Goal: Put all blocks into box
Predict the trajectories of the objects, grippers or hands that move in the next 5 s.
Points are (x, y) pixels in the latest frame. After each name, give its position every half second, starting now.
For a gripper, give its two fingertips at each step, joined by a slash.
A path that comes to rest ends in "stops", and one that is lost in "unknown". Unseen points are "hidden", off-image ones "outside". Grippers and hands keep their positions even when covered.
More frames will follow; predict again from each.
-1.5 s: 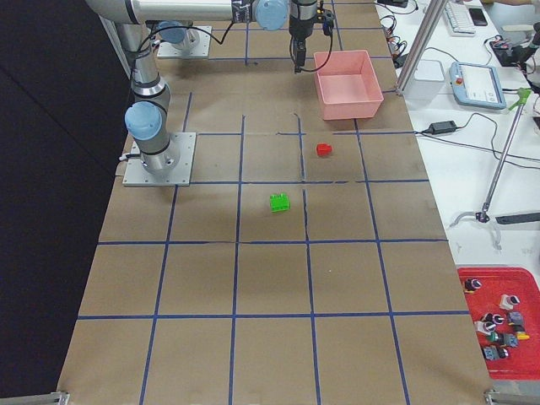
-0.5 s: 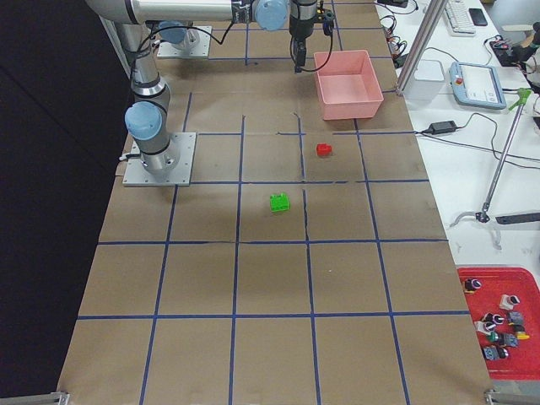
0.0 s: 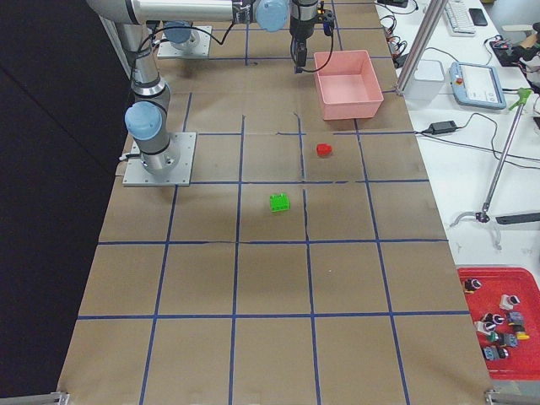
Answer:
green block: (279, 202) (279, 202) (279, 202) (279, 202) (279, 202) (279, 202) (279, 202) (279, 202) (283, 196) (299, 164) (315, 131)
robot's left gripper: outside outside outside outside outside outside outside (280, 4)/(264, 3) (285, 10)/(270, 9) stops
robot's right gripper: (297, 56)/(299, 73) (298, 64)/(300, 80) (307, 106)/(312, 125) (298, 150)/(300, 171) (282, 170)/(280, 191) (274, 191)/(273, 212) (274, 195)/(274, 215) (276, 193)/(276, 213) (276, 194)/(277, 212) (283, 193)/(285, 207) (307, 148)/(313, 161)

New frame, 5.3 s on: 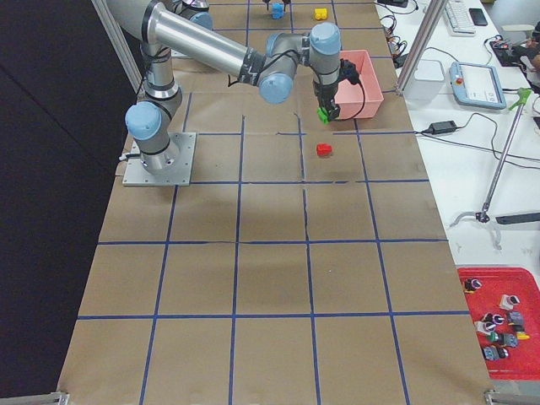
green block: (324, 115) (339, 84) (349, 68) (347, 84) (345, 95) stops
red block: (324, 149) (324, 149) (324, 149) (324, 149) (324, 149) (324, 149) (324, 149) (324, 149) (325, 149) (328, 144) (343, 113)
blue block: (278, 11) (278, 11) (278, 9) (279, 4) (280, 1) hidden hidden (325, 0) (337, 28) (350, 56) (351, 62)
robot's left gripper: (285, 14)/(270, 13) (285, 16)/(270, 14) (284, 16)/(272, 15) (283, 15)/(274, 14) outside outside outside outside/(325, 4) (345, 32)/(346, 38) (353, 53)/(353, 61) (356, 36)/(357, 47)
robot's right gripper: (323, 108)/(331, 120) (347, 66)/(357, 75) (346, 59)/(356, 67) (344, 56)/(359, 68) (353, 73)/(366, 86) (346, 111)/(353, 126) (325, 136)/(327, 151) (317, 144)/(318, 159) (318, 143)/(319, 155) (319, 145)/(320, 152) (323, 139)/(324, 145)

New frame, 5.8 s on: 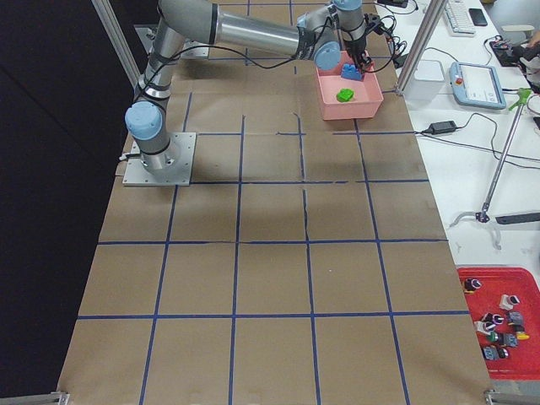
red block: (364, 65) (364, 55) (362, 80) (362, 89) (363, 94) stops
yellow block: hidden hidden hidden hidden hidden (321, 14) hidden hidden (336, 2) (339, 29) (342, 60)
robot's left gripper: outside outside outside/(326, 2) (323, 6)/(326, 14) (321, 15)/(323, 22) (320, 16)/(321, 21) outside/(323, 5) outside (332, 1)/(336, 7) (340, 42)/(346, 48) (341, 65)/(347, 72)
robot's right gripper: (358, 71)/(363, 75) (362, 56)/(367, 61) (355, 50)/(368, 62) (330, 44)/(342, 59) (302, 34)/(309, 49) (278, 37)/(281, 53) (270, 43)/(272, 60) (274, 51)/(275, 68) stops

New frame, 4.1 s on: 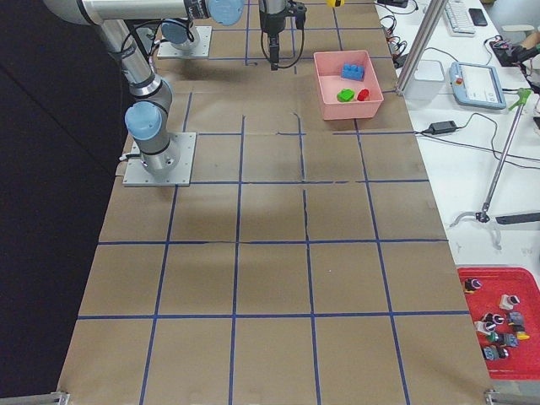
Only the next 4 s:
yellow block: (336, 2) (339, 33) (342, 64) (343, 76) stops
robot's left gripper: (333, 6)/(338, 11) (341, 49)/(347, 55) (341, 65)/(347, 72) (342, 39)/(349, 48) (323, 4)/(325, 14) outside outside stops

